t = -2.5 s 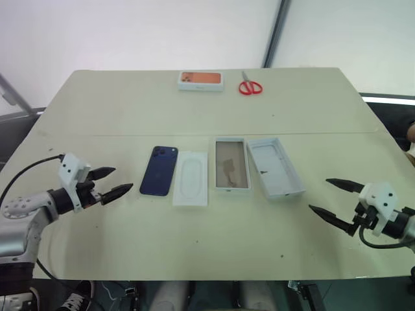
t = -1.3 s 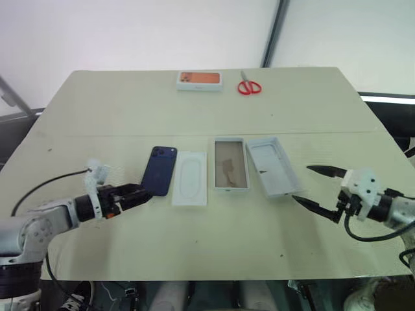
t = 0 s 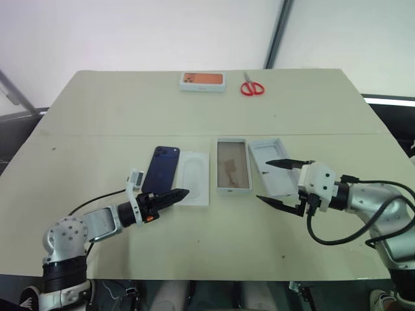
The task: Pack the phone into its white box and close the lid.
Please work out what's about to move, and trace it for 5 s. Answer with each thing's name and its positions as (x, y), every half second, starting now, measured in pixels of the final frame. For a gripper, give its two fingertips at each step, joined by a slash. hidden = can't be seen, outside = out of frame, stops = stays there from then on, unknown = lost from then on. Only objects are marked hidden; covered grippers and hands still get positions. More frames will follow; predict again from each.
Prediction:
white insert tray: (192, 178) (205, 176) (195, 157) (227, 145) (235, 157) (238, 163) (236, 164) (233, 163) (227, 162) stops
left gripper: (184, 194)/(189, 191) (188, 203)/(190, 202) (183, 187)/(185, 185) (215, 172)/(216, 171) (222, 183)/(224, 181) (223, 179)/(230, 174) (209, 166)/(217, 165) (189, 157)/(203, 164) (183, 156)/(197, 165) stops
right gripper: (265, 163)/(255, 195) (266, 161)/(255, 193) (270, 173)/(261, 205) (271, 169)/(262, 200) (272, 170)/(263, 200) (273, 169)/(263, 199) (272, 153)/(258, 181) (252, 155)/(241, 174) (230, 164)/(225, 173) (218, 166)/(215, 168) (228, 155)/(225, 156)

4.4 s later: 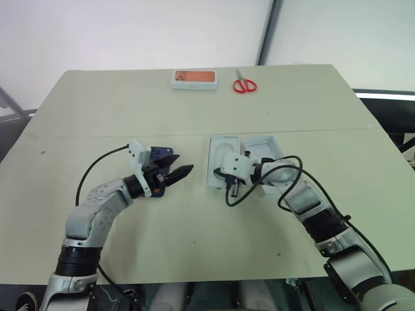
white insert tray: (224, 162) (226, 162) (226, 162) (226, 163) (228, 170) (228, 179) (228, 181) stops
white box base: (224, 163) (226, 163) (226, 163) (226, 165) (228, 171) (228, 181) (228, 183) stops
white box lid with blue phone picture: (268, 166) (270, 166) (270, 166) (271, 166) (275, 168) (277, 175) stops
left gripper: (180, 155)/(194, 166) (182, 154)/(196, 165) (189, 160)/(197, 163) (200, 168)/(204, 166) (207, 179)/(211, 178) (207, 189)/(210, 187) (206, 189)/(209, 188) (186, 174)/(192, 175) (152, 154)/(165, 157) (139, 170)/(145, 168) (146, 174)/(157, 170)
right gripper: (216, 170)/(213, 172) (225, 153)/(222, 154) (240, 161)/(237, 163) (247, 171)/(244, 172) (249, 176)/(247, 178) (249, 186)/(247, 188) (248, 189)/(246, 191) (236, 175)/(234, 177) (214, 159)/(211, 161) (177, 174)/(175, 176) (175, 178)/(173, 180)

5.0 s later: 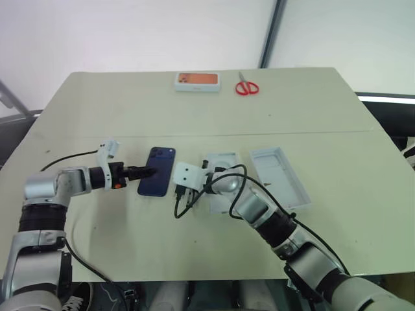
dark blue phone: (158, 171) (161, 171) (164, 171) (167, 169) (168, 162) (173, 150) (180, 144) (185, 146) (186, 144) (182, 142) (189, 154)
white insert tray: (224, 181) (226, 181) (227, 181) (228, 181) (230, 181) (230, 181) (229, 181) (228, 181) (225, 180) (204, 175) (203, 175)
white box base: (224, 183) (226, 183) (227, 183) (228, 183) (230, 183) (230, 183) (229, 183) (228, 183) (225, 180) (204, 174) (203, 175)
left gripper: (146, 174)/(157, 170) (154, 178)/(163, 174) (162, 182)/(170, 179) (166, 183)/(171, 179) (171, 174)/(174, 172) (181, 161)/(184, 159) (188, 154)/(191, 151) (193, 156)/(196, 154) (195, 155)/(198, 152) (191, 153)/(194, 150) (197, 165)/(199, 163)
right gripper: (175, 178)/(173, 180) (176, 178)/(174, 180) (177, 178)/(175, 180) (179, 178)/(177, 180) (191, 158)/(186, 165) (216, 160)/(210, 180) (231, 187)/(229, 216) (230, 197)/(230, 217) (224, 202)/(222, 208) (201, 195)/(198, 201) (220, 187)/(216, 197)

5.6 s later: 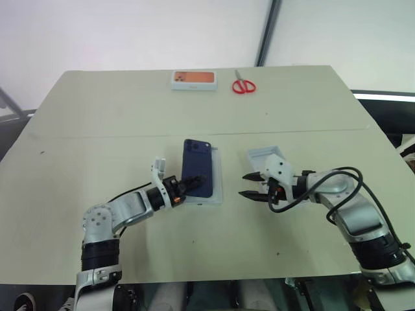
dark blue phone: (197, 168) (199, 171) (198, 172) (203, 172) (204, 173) (205, 174) (204, 174) (206, 176) (237, 184) (246, 183) (246, 183)
white box base: (203, 176) (203, 176) (205, 176) (205, 176) (205, 176) (205, 176) (205, 176) (207, 176) (237, 185) (246, 184) (246, 184)
white box lid with blue phone picture: (276, 177) (278, 177) (278, 177) (278, 177) (278, 177) (278, 177) (278, 177) (279, 178) (296, 181) (302, 181) (302, 181)
left gripper: (203, 179)/(206, 178) (205, 178)/(215, 169) (203, 182)/(213, 176) (199, 184)/(210, 179) (192, 183)/(204, 177) (189, 180)/(199, 176) (186, 178)/(192, 175) (186, 178)/(189, 176) (215, 188)/(219, 187) (225, 185)/(228, 183) (211, 176)/(215, 174)
right gripper: (242, 178)/(238, 192) (238, 172)/(233, 187) (231, 169)/(227, 185) (230, 169)/(225, 184) (229, 168)/(224, 183) (227, 169)/(223, 181) (226, 171)/(223, 177) (225, 173)/(223, 175) (255, 180)/(253, 182) (265, 181)/(263, 183) (265, 166)/(263, 167)

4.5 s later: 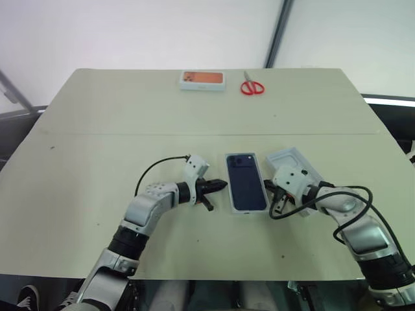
dark blue phone: (246, 183) (246, 183) (246, 183) (246, 183) (246, 183) (245, 183) (242, 182) (240, 182) (236, 181) (240, 181) (242, 181)
white box base: (246, 184) (246, 184) (246, 184) (246, 184) (246, 184) (245, 184) (243, 183) (240, 183) (237, 183) (241, 183) (243, 183)
white box lid with blue phone picture: (302, 181) (302, 181) (303, 176) (307, 176) (307, 176) (293, 172) (257, 162) (222, 152) (210, 170) (216, 178) (236, 183)
left gripper: (225, 185)/(228, 183) (211, 176)/(215, 174) (203, 168)/(208, 168) (183, 154)/(195, 172) (183, 163)/(192, 187) (183, 164)/(192, 189) (181, 158)/(191, 180) (178, 153)/(191, 171) (182, 158)/(190, 170) (206, 179)/(209, 178) (233, 172)/(237, 170)
right gripper: (265, 181)/(263, 183) (265, 166)/(263, 167) (269, 157)/(267, 159) (291, 159)/(271, 178) (297, 176)/(284, 189) (282, 177)/(276, 183) (250, 168)/(245, 172) (217, 159)/(214, 161) (207, 171)/(205, 172) (212, 175)/(209, 176) (270, 168)/(265, 168)

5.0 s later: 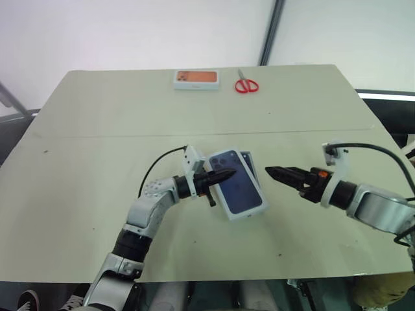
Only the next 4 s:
white box lid with blue phone picture: (236, 183) (236, 186) (240, 184) (246, 181) (246, 180) (247, 181) stops
left gripper: (233, 172)/(237, 170) (217, 180)/(221, 179) (212, 187)/(215, 186) (222, 183)/(225, 181) (223, 179)/(226, 177) (223, 178)/(226, 176) (225, 179)/(228, 177) (217, 177)/(222, 179) (170, 171)/(183, 186)
right gripper: (270, 168)/(265, 168) (268, 167)/(262, 171) (263, 168)/(260, 169) (264, 168)/(261, 170) (264, 168)/(262, 170) (261, 170)/(259, 172) (256, 174)/(253, 175) (257, 174)/(252, 180) (276, 172)/(261, 193)

